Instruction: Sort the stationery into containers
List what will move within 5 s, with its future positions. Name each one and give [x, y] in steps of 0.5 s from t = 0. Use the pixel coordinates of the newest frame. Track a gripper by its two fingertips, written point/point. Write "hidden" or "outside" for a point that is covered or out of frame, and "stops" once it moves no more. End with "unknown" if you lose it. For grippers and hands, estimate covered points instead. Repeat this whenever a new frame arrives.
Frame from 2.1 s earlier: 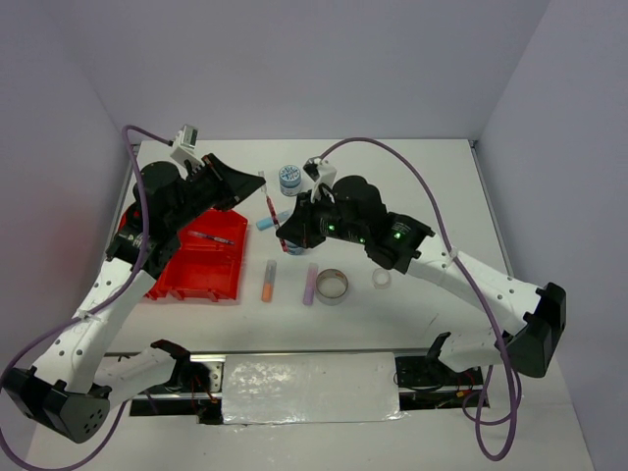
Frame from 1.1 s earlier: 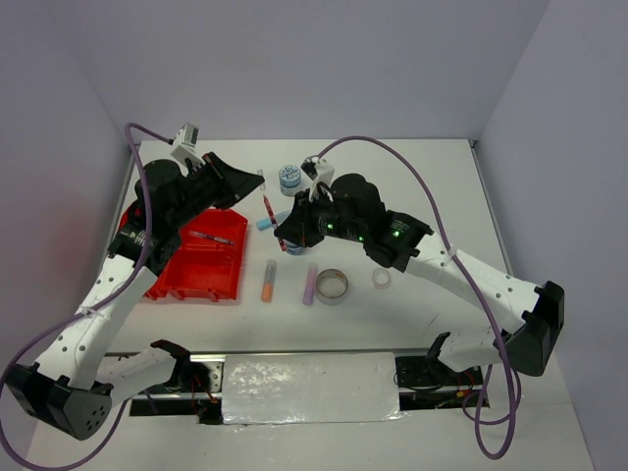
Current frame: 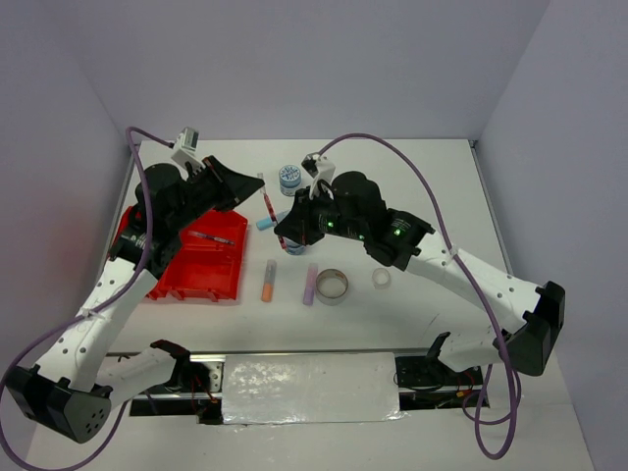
red pen: [274, 219] [273, 218] [273, 221] [272, 221] [271, 218] [268, 213] [264, 206] [259, 199] [256, 191] [257, 185] [259, 184]
clear pen cap: [262, 183] [260, 182] [257, 178] [257, 178] [257, 179] [256, 180] [254, 176] [250, 169] [248, 160] [245, 153] [247, 152]
robot's left gripper: [260, 180]/[261, 180] [256, 179]/[257, 178] [255, 175]/[256, 174] [255, 176]/[256, 175] [255, 177]/[257, 176] [255, 177]/[256, 177] [254, 176]/[255, 175] [250, 167]/[251, 167] [250, 165]/[252, 164] [260, 172]/[263, 172] [268, 175]/[270, 176]
robot's right gripper: [276, 229]/[278, 228] [274, 229]/[276, 228] [274, 231]/[276, 230] [274, 231]/[276, 230] [273, 228]/[275, 227] [271, 224]/[273, 223] [265, 216]/[267, 216] [261, 206]/[263, 205] [258, 207]/[260, 206] [259, 197]/[260, 195] [254, 204]/[259, 196]

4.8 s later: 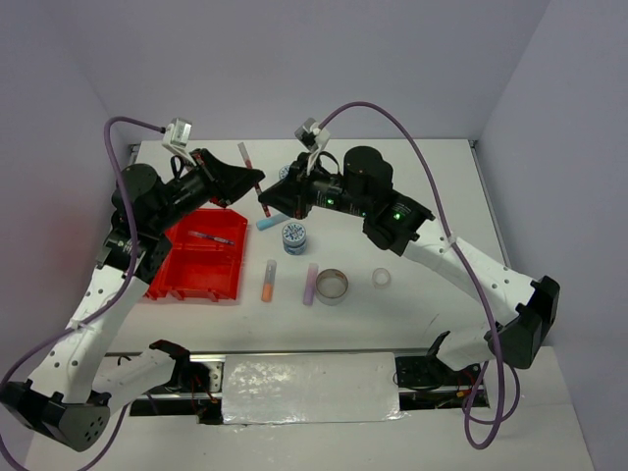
red pen: [257, 184] [264, 186] [265, 188] [265, 189] [267, 190] [269, 188] [273, 193] [276, 200] [291, 185] [289, 188] [278, 199]
clear pen cap: [243, 152] [254, 153] [255, 155] [257, 157] [259, 157] [266, 155] [272, 160] [275, 167] [295, 154] [292, 158] [280, 169]
robot's left gripper: [262, 172]/[264, 172] [271, 175]/[272, 177] [261, 166]/[276, 182] [249, 148]/[267, 159] [257, 150]/[265, 155] [269, 156]/[269, 156] [287, 168]/[287, 168] [283, 169]/[284, 169] [277, 186]/[282, 187] [264, 181]/[282, 185] [271, 179]/[281, 190]
robot's right gripper: [258, 197]/[260, 195] [251, 201]/[252, 200] [251, 199]/[252, 196] [254, 206]/[255, 204] [255, 208]/[257, 206] [257, 206]/[259, 204] [262, 206]/[264, 204] [266, 215]/[268, 213] [275, 198]/[277, 196] [274, 199]/[275, 196] [263, 218]/[264, 215]

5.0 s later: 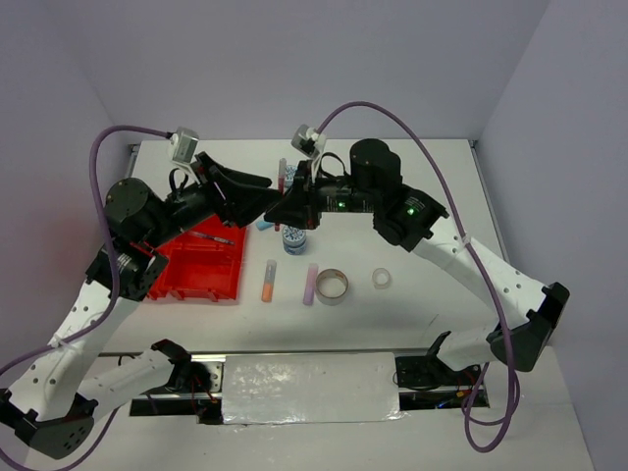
red pen: [280, 199] [255, 196] [231, 194] [202, 215] [207, 222] [213, 227] [215, 229] hidden hidden hidden hidden
clear pen cap: [282, 169] [251, 169] [221, 169] hidden hidden hidden [197, 227] hidden hidden hidden hidden
robot's left gripper: [270, 179]/[281, 191] [277, 183]/[283, 189] [242, 174]/[244, 174] [187, 202]/[189, 200] [195, 212]/[196, 210] [192, 228]/[204, 208] [195, 168]/[220, 147] [271, 218]/[303, 222] [282, 227]/[311, 235] [281, 230]/[308, 236] [281, 231]/[304, 235]
robot's right gripper: [264, 216]/[265, 213] [258, 227]/[259, 224] [277, 225]/[300, 205] [318, 233]/[343, 217] [318, 245]/[342, 228] [320, 248]/[344, 230] [323, 243]/[349, 228] [348, 238]/[381, 237] [353, 248]/[385, 246] stops

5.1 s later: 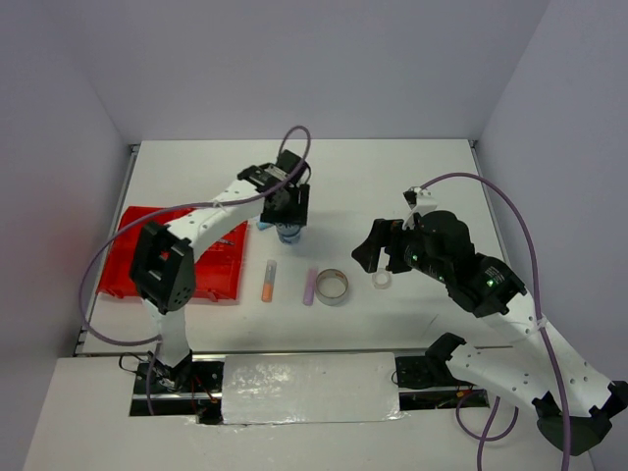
blue patterned jar: [289, 228] [235, 206] [204, 214] [184, 215] [182, 216] [170, 215] [135, 208] [136, 215] [138, 226] [139, 232] [139, 232]
robot's left gripper: [276, 222]/[300, 223] [220, 204]/[245, 198] [187, 212]/[213, 204] [169, 213]/[195, 204] [166, 214]/[192, 205] [157, 215]/[182, 204] [108, 210]/[128, 192] [122, 221]/[140, 203] [125, 235]/[142, 218] [118, 229]/[141, 208] [235, 138]/[265, 134]
robot's right gripper: [354, 252]/[386, 248] [353, 250]/[385, 247] [354, 249]/[386, 245] [352, 249]/[384, 245] [349, 248]/[381, 244] [349, 248]/[380, 244] [344, 249]/[376, 243] [341, 247]/[372, 240] [338, 247]/[368, 239] [338, 243]/[367, 235] [350, 234]/[382, 231]

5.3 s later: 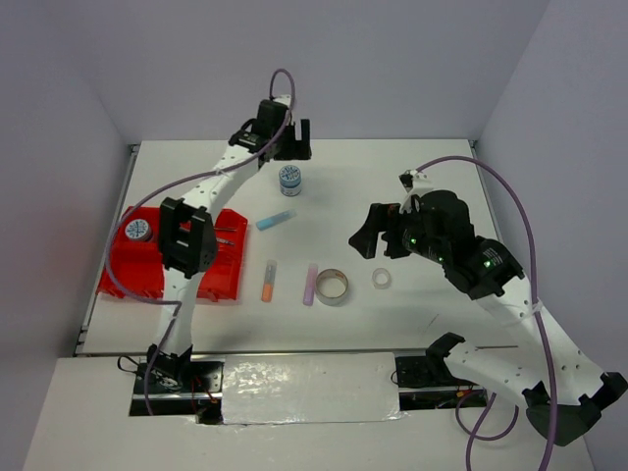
blue patterned jar: [290, 181] [291, 181] [290, 180] [272, 162] [183, 206] [152, 223] [148, 223] [151, 229] [155, 232] stops
robot's left gripper: [280, 152]/[308, 153] [281, 164]/[308, 167] [282, 173]/[301, 176] [261, 155]/[284, 154] [152, 190]/[174, 175] [135, 229]/[154, 211] [133, 228]/[151, 210] [135, 237]/[157, 215] [208, 204]/[240, 195] [245, 278]/[274, 282] [268, 280]/[276, 281]
robot's right gripper: [351, 239]/[383, 235] [352, 245]/[384, 240] [346, 241]/[377, 236] [343, 239]/[374, 234] [331, 235]/[361, 231] [327, 235]/[355, 231] [324, 235]/[352, 230] [323, 236]/[351, 232] [328, 236]/[357, 231] [336, 241]/[366, 235] [337, 242]/[367, 236]

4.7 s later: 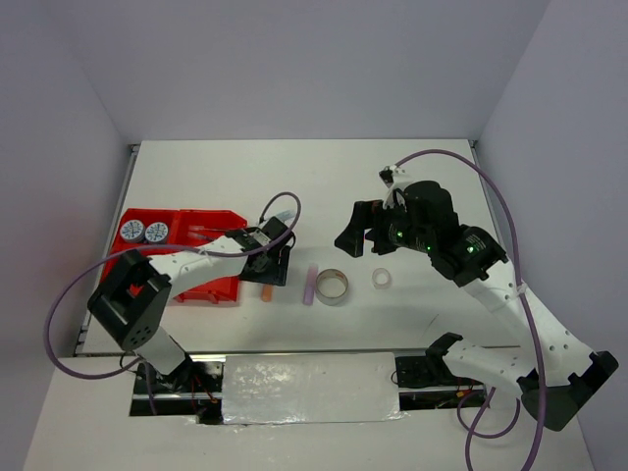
orange highlighter: [269, 281] [272, 280] [180, 229] [135, 271] stops
blue highlighter: [276, 220] [276, 220] [276, 220] [276, 220] [276, 220] [276, 220] [276, 220] [276, 220] [204, 176] [142, 260] [137, 279]
robot's left gripper: [253, 279]/[278, 282] [272, 279]/[274, 279] [175, 226]/[181, 221] [127, 277]/[132, 268] [136, 244]/[160, 219] [257, 188]/[284, 193] [266, 211]/[290, 222] [275, 224]/[276, 224] [212, 166]/[219, 164] [128, 274]/[131, 267] [124, 274]/[139, 243]
robot's right gripper: [336, 242]/[365, 236] [338, 242]/[367, 236] [335, 242]/[365, 235] [333, 242]/[361, 235] [332, 241]/[361, 235] [343, 240]/[372, 232] [348, 246]/[377, 237] [343, 245]/[372, 236] [339, 243]/[368, 234] stops

